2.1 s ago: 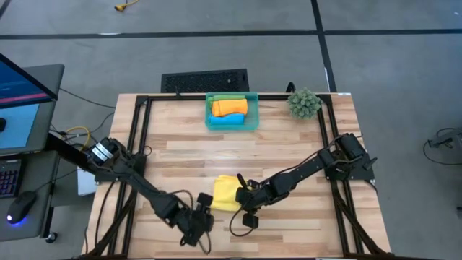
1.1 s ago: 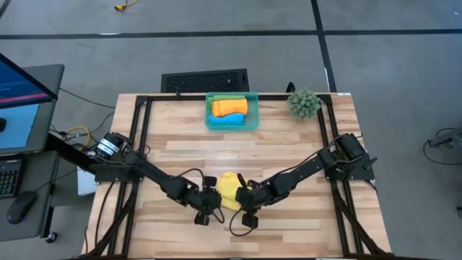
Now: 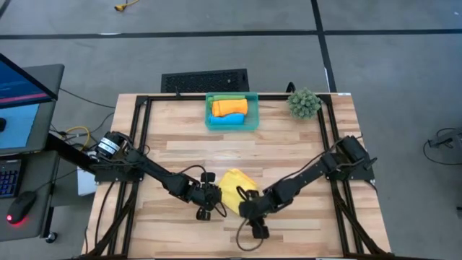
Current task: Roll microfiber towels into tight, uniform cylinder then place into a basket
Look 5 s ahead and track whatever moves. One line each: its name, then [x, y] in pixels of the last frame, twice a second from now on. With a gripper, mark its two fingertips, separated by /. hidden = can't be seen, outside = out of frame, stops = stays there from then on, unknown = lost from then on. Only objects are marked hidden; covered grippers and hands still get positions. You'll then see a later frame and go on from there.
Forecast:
robot's right gripper: [245, 224]/[244, 217] [263, 216]/[263, 210] [250, 208]/[250, 202] [241, 212]/[241, 206] [242, 215]/[239, 205] [239, 216]/[236, 205] [238, 213]/[238, 207] [240, 213]/[240, 211] [240, 213]/[240, 212] [240, 214]/[240, 212] [242, 216]/[242, 215]

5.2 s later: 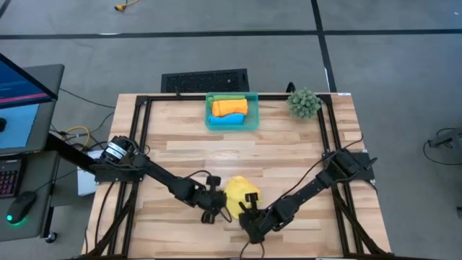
yellow microfiber towel: [241, 198] [239, 208] [242, 213] [247, 211] [250, 207] [253, 208] [256, 208] [257, 208] [258, 209] [260, 210] [261, 212]
robot's left gripper: [220, 201]/[220, 201] [216, 224]/[216, 224] [218, 221]/[218, 221] [223, 215]/[223, 215] [227, 204]/[227, 204] [226, 205]/[227, 207] [222, 206]/[220, 212] [231, 220]/[228, 226] [239, 206]/[237, 213] [245, 211]/[243, 217] [247, 204]/[247, 211]
robot's right gripper: [242, 218]/[242, 218] [245, 234]/[245, 233] [246, 232]/[246, 231] [250, 229]/[250, 229] [252, 229]/[252, 229] [259, 232]/[259, 232] [256, 227]/[256, 227] [252, 227]/[252, 227] [252, 228]/[252, 228] stops

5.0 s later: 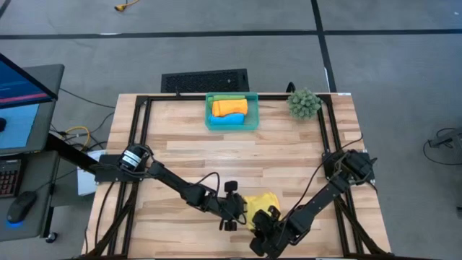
robot's left gripper: [247, 204]/[247, 211] [247, 203]/[247, 210] [247, 207]/[247, 214] [246, 207]/[246, 214] [239, 206]/[239, 213] [243, 211]/[244, 217] [247, 211]/[248, 218] [254, 213]/[255, 220] [256, 207]/[257, 214] [255, 204]/[257, 210] [254, 204]/[256, 210]
robot's right gripper: [250, 231]/[252, 227] [252, 234]/[254, 230] [252, 234]/[254, 229] [250, 235]/[254, 225] [266, 215]/[273, 206] [274, 206]/[283, 200] [270, 210]/[278, 204] [268, 210]/[276, 204] [267, 210]/[275, 204] [266, 210]/[274, 204] [266, 214]/[272, 207]

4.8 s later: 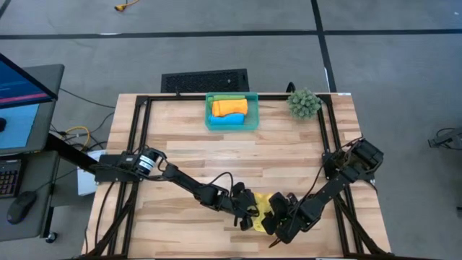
robot's right gripper: [263, 213]/[271, 206] [270, 213]/[274, 208] [257, 214]/[257, 213] [253, 224]/[253, 223] [254, 225]/[254, 225] [255, 226]/[255, 226] [255, 226]/[255, 226] [255, 226]/[255, 226] [255, 227]/[256, 226] [258, 231]/[259, 230] [264, 233]/[265, 232]

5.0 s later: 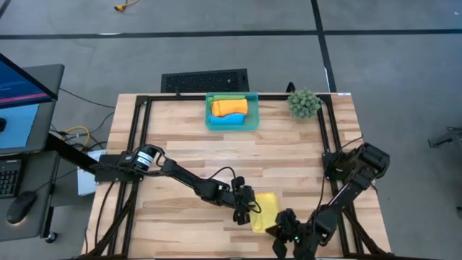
yellow microfiber towel: [265, 212] [263, 212] [263, 213] [260, 212] [257, 212] [257, 212] [258, 212] [257, 212] [255, 212] stops
robot's left gripper: [251, 198]/[252, 204] [251, 198]/[252, 204] [251, 198]/[252, 205] [242, 203]/[243, 209] [241, 209]/[241, 216] [240, 209]/[241, 214] [244, 211]/[244, 211] [246, 212]/[246, 212] [247, 211]/[247, 212] [238, 211]/[238, 211] [240, 216]/[240, 216]
robot's right gripper: [264, 233]/[265, 232] [255, 214]/[256, 214] [259, 214]/[259, 214] [258, 216]/[258, 215] [253, 214]/[254, 214] [253, 214]/[253, 213] [252, 213]/[252, 213] stops

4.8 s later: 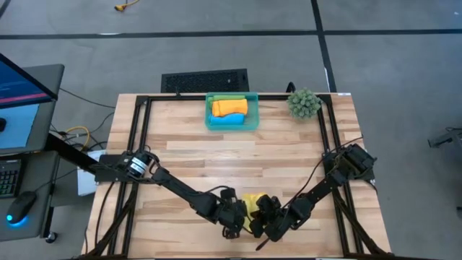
robot's left gripper: [240, 213]/[240, 213] [241, 217]/[241, 217] [237, 215]/[235, 221] [234, 213]/[233, 217] [242, 209]/[240, 214] [247, 211]/[245, 215] [247, 215]/[246, 215] [243, 221]/[243, 221] stops
robot's right gripper: [250, 214]/[250, 214] [249, 213]/[249, 213] [249, 213]/[249, 213] [249, 214]/[249, 213] [249, 214]/[249, 213] [249, 214]/[249, 214] [250, 216]/[250, 216] [250, 221]/[251, 221] [250, 225]/[251, 221] [259, 229]/[259, 222] [262, 243]/[262, 236]

